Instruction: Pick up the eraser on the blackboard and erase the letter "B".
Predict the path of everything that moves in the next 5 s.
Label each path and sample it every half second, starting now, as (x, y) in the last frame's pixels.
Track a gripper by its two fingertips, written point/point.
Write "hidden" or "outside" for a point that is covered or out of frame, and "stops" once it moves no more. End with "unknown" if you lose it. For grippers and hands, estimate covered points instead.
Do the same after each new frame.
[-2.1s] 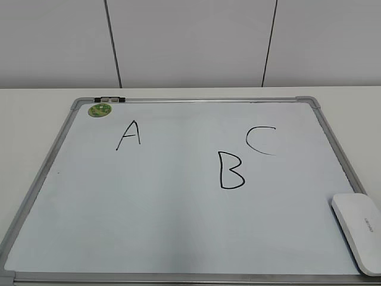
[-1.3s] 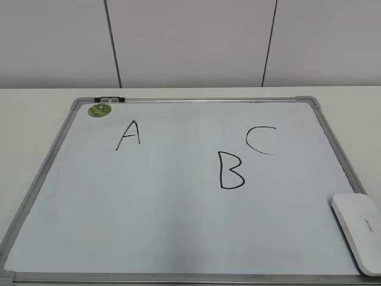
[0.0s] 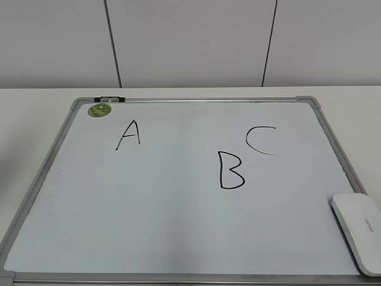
robot's left gripper: outside (14, 125)/(44, 127) (38, 152)/(60, 153) (35, 155)/(53, 155) (41, 150)/(58, 150) (45, 161)/(60, 160) (50, 166)/(63, 165) (59, 166)/(60, 166) stops

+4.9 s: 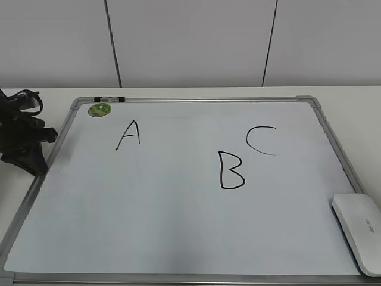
white board eraser: (364, 234) (364, 234) (364, 234) (364, 234) (364, 228) (366, 219) (367, 211) (332, 172) (290, 157) (259, 167) (228, 178)
robot's right gripper: outside outside (362, 220)/outside (354, 225)/outside (345, 237)/outside (347, 237)/outside (349, 222)/outside (325, 179)/(357, 174) (251, 149)/(279, 141) (227, 166)/(251, 156) (217, 182)/(239, 169)

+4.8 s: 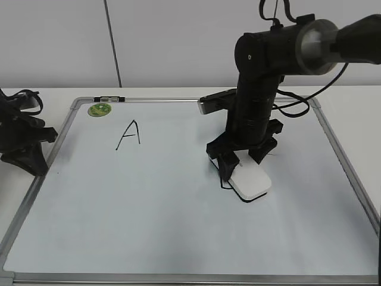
white board eraser: (240, 173) (209, 187) (208, 187) (225, 177) (235, 172) (239, 171) (225, 180) (203, 169) (251, 123) (311, 103) (345, 142)
robot's right gripper: (225, 178)/(248, 167) (190, 196)/(212, 179) (194, 194)/(216, 178) (211, 183)/(234, 172) (233, 172)/(256, 163) (237, 170)/(260, 162) (196, 194)/(218, 179) (191, 186)/(213, 171) (209, 104)/(234, 91) (306, 103)/(336, 95) (331, 145)/(361, 142)

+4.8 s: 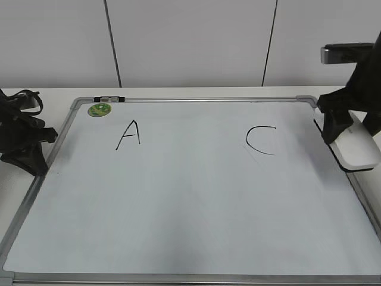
white board eraser: (347, 139) (342, 147) (337, 156) (334, 161) stops
robot's left gripper: (59, 167)/(59, 167) (58, 167)/(59, 167) (58, 167)/(59, 167) (58, 167)/(59, 167) (48, 169)/(65, 167) (33, 98)/(56, 95) outside/(29, 20) outside outside outside outside
robot's right gripper: (329, 137)/(359, 133) (330, 149)/(360, 146) (320, 158)/(348, 156) (314, 158)/(346, 157) (316, 106)/(348, 106) (326, 87)/(360, 88) (363, 15)/outside outside outside outside outside

